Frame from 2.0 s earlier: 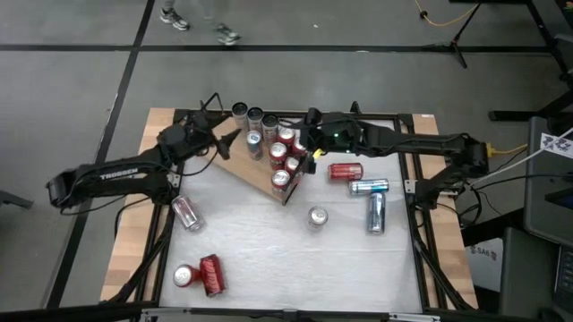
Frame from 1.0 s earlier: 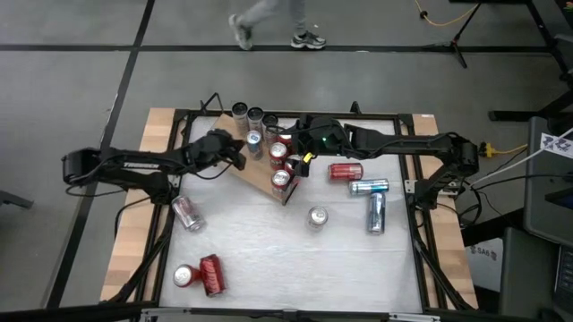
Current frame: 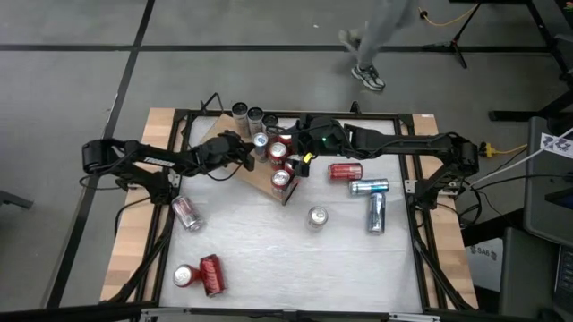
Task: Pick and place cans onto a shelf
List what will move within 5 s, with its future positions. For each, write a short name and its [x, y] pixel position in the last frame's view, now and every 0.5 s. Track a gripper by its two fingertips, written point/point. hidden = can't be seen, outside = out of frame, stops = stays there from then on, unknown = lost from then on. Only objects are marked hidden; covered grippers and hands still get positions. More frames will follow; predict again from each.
robot's left gripper: [256, 144]/[256, 144] [255, 153]/[255, 153] [258, 152]/[258, 152] [256, 149]/[256, 149] [255, 149]/[255, 149] [258, 153]/[258, 153] [258, 150]/[260, 159] [258, 149]/[260, 160] [261, 153]/[263, 163] [227, 195]/[236, 196] [186, 255]/[197, 260]
robot's right gripper: [279, 157]/[282, 133] [279, 157]/[282, 133] [279, 157]/[282, 133] [281, 158]/[283, 134] [297, 162]/[298, 139] [309, 164]/[310, 141] stops

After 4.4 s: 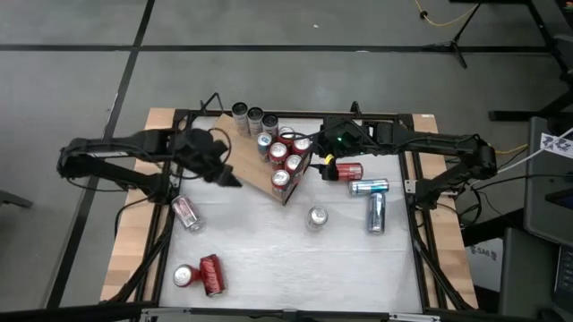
robot's left gripper: [234, 184]/[242, 186] [197, 244]/[208, 247] [169, 268]/[181, 275] [167, 270]/[179, 279] [165, 272]/[181, 286] [175, 270]/[191, 285] stops

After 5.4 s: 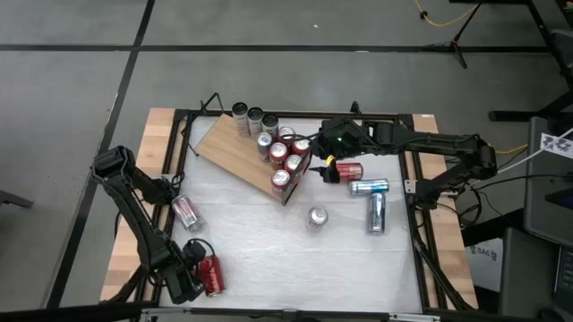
red soda can: [187, 276] [186, 274] [195, 254] [206, 230] [217, 212] [226, 204] [231, 202] stops
robot's left gripper: [180, 271]/[191, 284] [177, 270]/[189, 283] [170, 264]/[183, 275] [191, 236]/[207, 240] [210, 200]/[225, 205] [220, 196]/[234, 204] [221, 196]/[238, 204] [222, 194]/[239, 202] [220, 186]/[236, 194] [228, 177]/[228, 196] [228, 183]/[224, 202]

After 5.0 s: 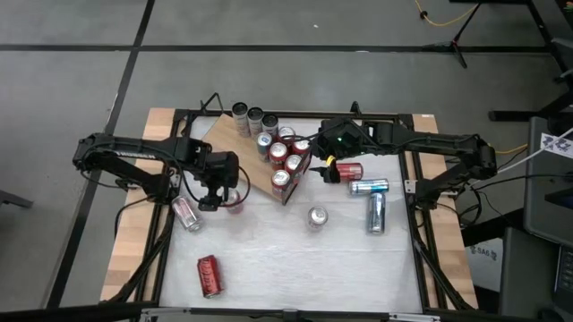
red soda can: [233, 202] [233, 202] [233, 202] [233, 202] [233, 202] [233, 202] [239, 194] [252, 174] [257, 171] stops
robot's left gripper: [228, 183]/[224, 202] [230, 184]/[226, 203] [231, 187]/[226, 205] [234, 189]/[228, 207] [234, 191]/[229, 209] [233, 192]/[230, 207] [239, 188]/[237, 203] [247, 168]/[247, 184] [251, 159]/[252, 174] [255, 159]/[255, 176] [257, 158]/[257, 176]

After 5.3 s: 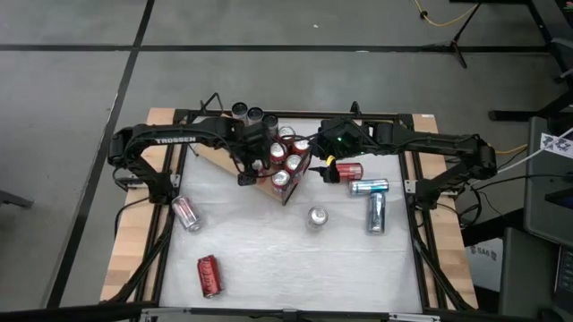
robot's left gripper: [257, 157]/[257, 175] [254, 153]/[255, 171] [254, 154]/[258, 172] [254, 154]/[259, 172] [252, 158]/[257, 175] [257, 160]/[258, 175] [261, 160]/[261, 176] [262, 157]/[262, 176] [263, 154]/[264, 174] [261, 150]/[262, 171] [241, 152]/[248, 170]

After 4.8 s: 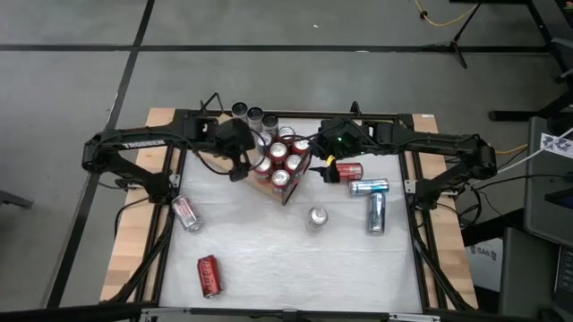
robot's left gripper: [247, 145]/[252, 165] [243, 160]/[251, 176] [247, 154]/[256, 171] [244, 149]/[254, 166] [248, 143]/[259, 159] [247, 142]/[258, 159] [233, 142]/[242, 159] [226, 137]/[236, 154] [230, 156]/[236, 172] [229, 150]/[237, 167] [229, 150]/[237, 167]
robot's right gripper: [309, 169]/[309, 145] [309, 169]/[309, 145] [309, 169]/[309, 145] [309, 169]/[309, 145] [309, 169]/[309, 145] [310, 169]/[309, 145] [320, 171]/[320, 148] [338, 174]/[340, 152] [340, 175]/[342, 153] [333, 172]/[339, 152] [352, 184]/[360, 165]

